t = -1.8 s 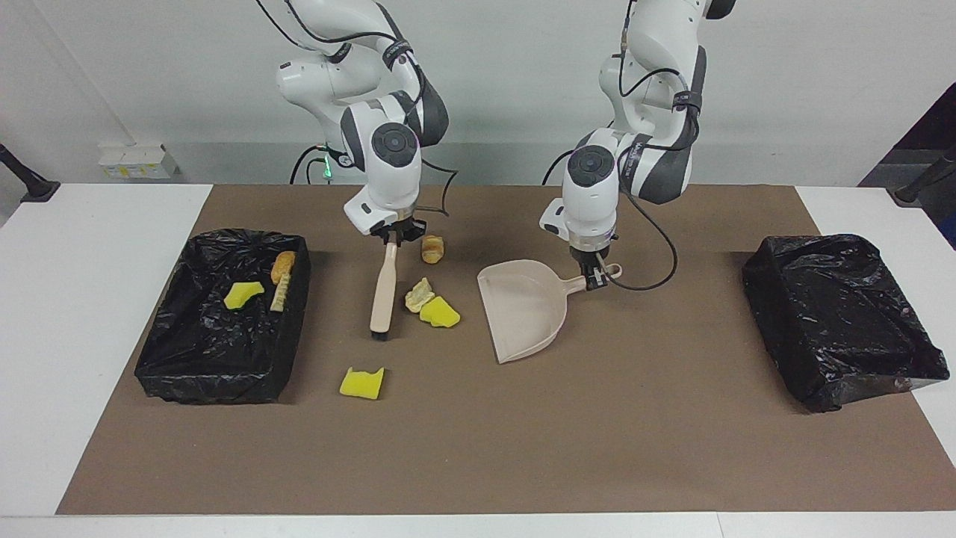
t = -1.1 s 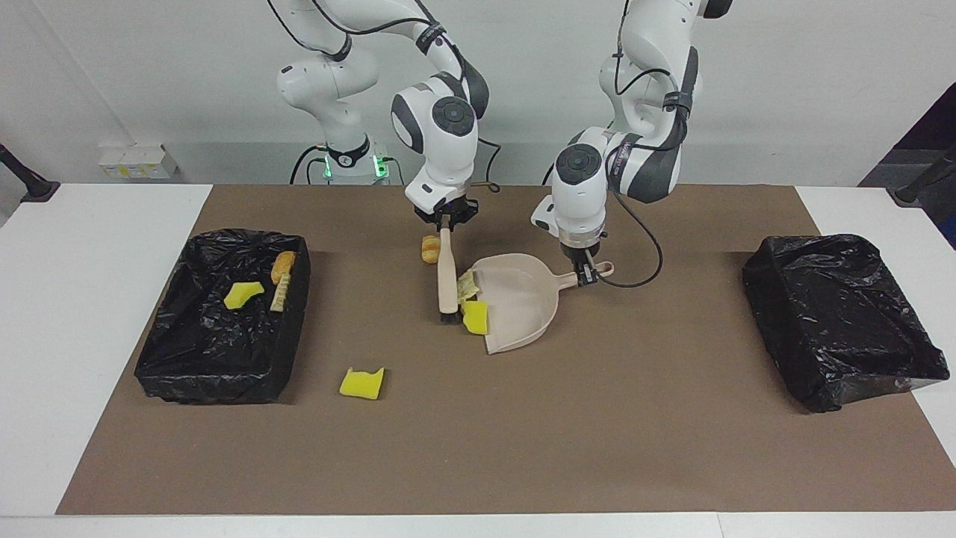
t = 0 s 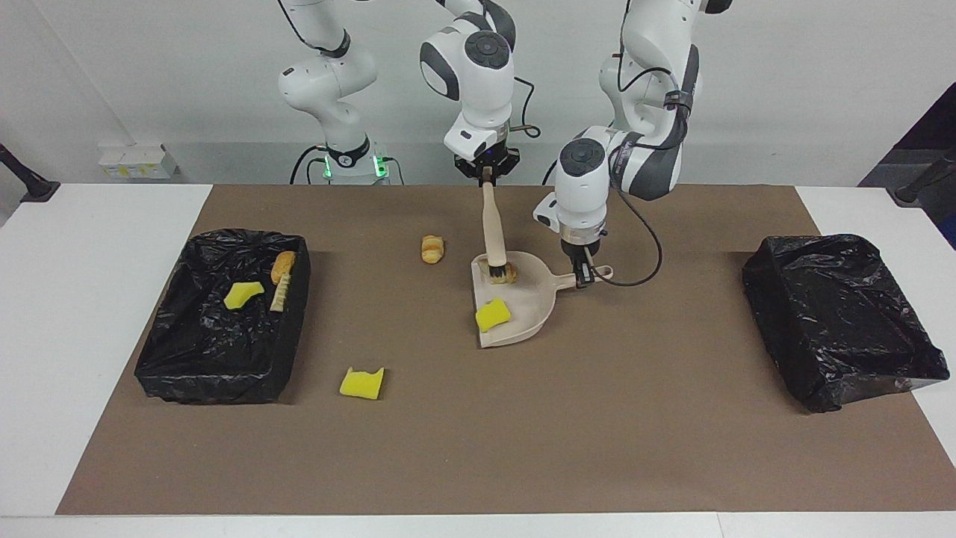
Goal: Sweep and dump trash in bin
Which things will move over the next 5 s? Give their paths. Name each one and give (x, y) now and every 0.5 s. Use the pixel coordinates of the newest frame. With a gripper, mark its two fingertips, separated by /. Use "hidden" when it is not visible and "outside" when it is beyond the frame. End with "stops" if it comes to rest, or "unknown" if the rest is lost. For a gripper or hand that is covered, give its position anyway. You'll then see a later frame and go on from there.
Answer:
beige hand brush: (493, 224) (456, 227) (388, 286) (339, 351) (341, 366) (376, 317) (406, 275) (418, 261) (415, 253) (435, 243) (471, 233)
beige dustpan: (517, 296) (526, 291) (520, 271) (515, 259) (515, 255) (516, 255) (514, 256) (509, 254) stops
yellow sponge piece: (493, 315) (500, 309) (495, 290) (495, 279) (498, 273) (501, 274) (500, 275) (495, 273) (491, 273) (497, 273) (513, 271)
notched yellow sponge piece: (361, 383) (361, 383) (361, 383) (361, 383) (370, 372) (395, 329) (427, 289) (442, 281) (441, 281) (459, 280) (492, 277)
larger croissant piece: (503, 272) (509, 266) (505, 247) (499, 237) stops
smaller croissant piece: (432, 250) (432, 250) (432, 250) (432, 250) (432, 250) (432, 250) (432, 250) (432, 250) (433, 250) (444, 243) (464, 235)
robot's left gripper: (577, 276)/(580, 287) (587, 274)/(589, 286) (581, 250)/(583, 261) (573, 234)/(576, 244) (566, 221)/(571, 230) (568, 220)/(573, 229) (566, 220)/(572, 229) (557, 221)/(562, 230) (557, 223)/(562, 233) stops
robot's right gripper: (482, 185)/(493, 185) (457, 184)/(468, 185) (378, 253)/(390, 253) (310, 316)/(324, 315) (322, 325)/(335, 322) (347, 273)/(358, 270) (401, 229)/(411, 228) (403, 214)/(414, 214) (401, 207)/(412, 208) (426, 207)/(436, 207) (466, 192)/(476, 191)

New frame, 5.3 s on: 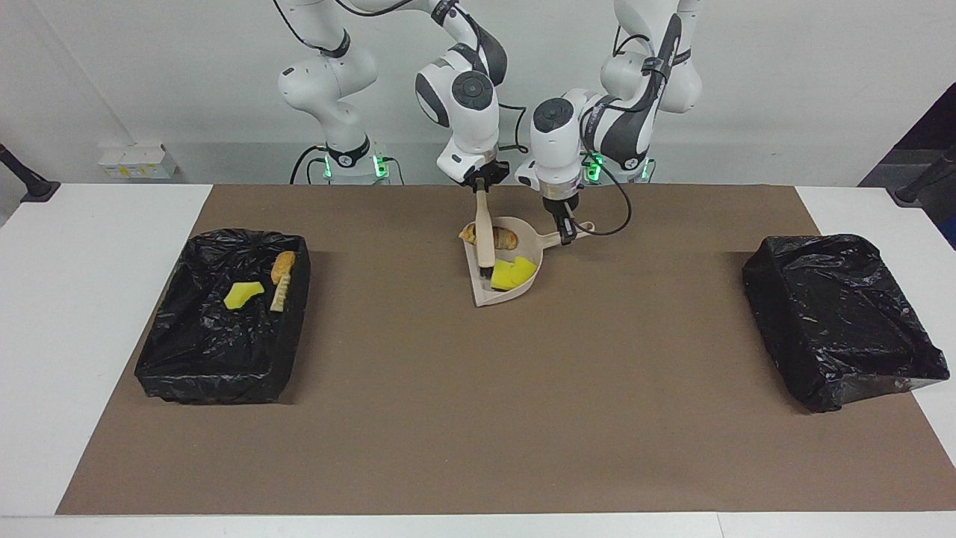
beige hand brush: (484, 229) (490, 227) (498, 226) (482, 231) (468, 240) (472, 248) (515, 236) stops
beige dustpan: (506, 257) (508, 261) (510, 265) (516, 272) (529, 279) (566, 286) (698, 301) (785, 294) (857, 282) (900, 287) (918, 263)
yellow sponge piece: (521, 271) (525, 272) (527, 274) (532, 282) (544, 291) (582, 300) (716, 318) (805, 313) (874, 302) (899, 312) (882, 317)
notched yellow sponge piece: (505, 275) (511, 277) (516, 281) (511, 292) (519, 301) (555, 309) (691, 327) (778, 320) (842, 307) (865, 322) (860, 336)
larger croissant piece: (500, 238) (503, 241) (505, 247) (511, 253) (523, 259) (558, 266) (684, 274) (771, 270) (841, 260) (854, 273) (819, 294)
smaller croissant piece: (472, 235) (474, 239) (478, 246) (483, 253) (496, 259) (528, 264) (651, 271) (735, 265) (802, 257) (814, 265) (797, 270)
robot's left gripper: (561, 234)/(565, 244) (563, 237)/(567, 247) (565, 242)/(569, 251) (568, 249)/(572, 259) (599, 260)/(604, 270) (663, 264)/(669, 275) (766, 276)/(774, 289) (860, 273)/(869, 287) (948, 262)/outside outside outside
robot's right gripper: (476, 191)/(486, 190) (488, 189)/(498, 188) (490, 187)/(500, 186) (477, 189)/(488, 189) (456, 202)/(467, 202) (483, 207)/(494, 206) (513, 201)/(523, 201) (518, 202)/(528, 202) (516, 203)/(526, 203) (508, 204)/(537, 204) (494, 224)/(534, 227)

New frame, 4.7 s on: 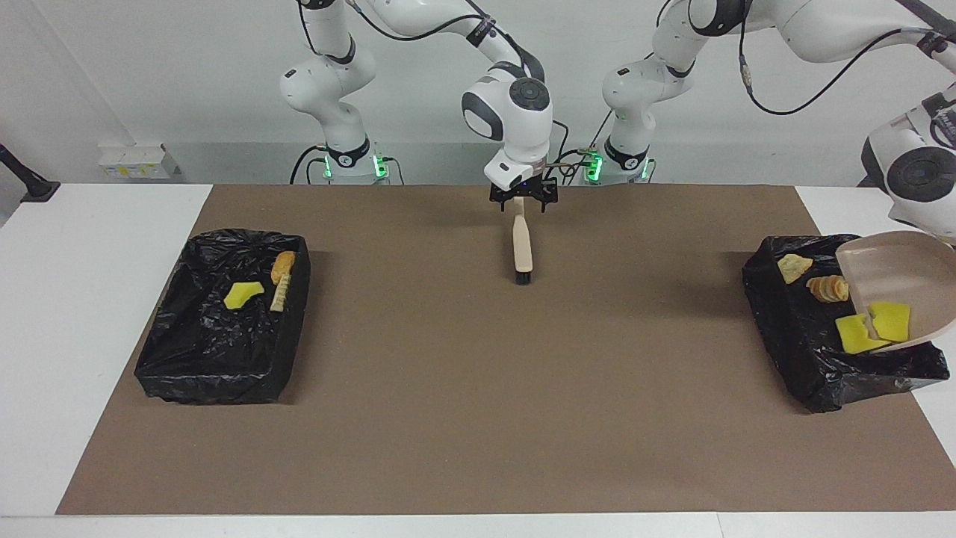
beige dustpan: (908, 288) (924, 247) (863, 257) (747, 286) (646, 318) (576, 346) (533, 350) (515, 350) stops
larger croissant piece: (829, 288) (812, 297) stops
robot's left gripper: outside outside outside (820, 235)/(832, 247) (694, 255)/(708, 264) (596, 276)/(610, 281) (534, 281)/(548, 283) (509, 284)/(525, 285) (537, 294)/(581, 295) (635, 294)/(682, 297) (722, 247)/(772, 250)
robot's right gripper: (506, 209)/(542, 209) (477, 228)/(518, 230) (379, 216)/(426, 220) (299, 201)/(352, 207) (276, 191)/(330, 196) (255, 195)/(310, 200) (233, 199)/(290, 199) (238, 201)/(295, 199) (254, 189)/(310, 186) (261, 187)/(317, 185) (263, 185)/(318, 186)

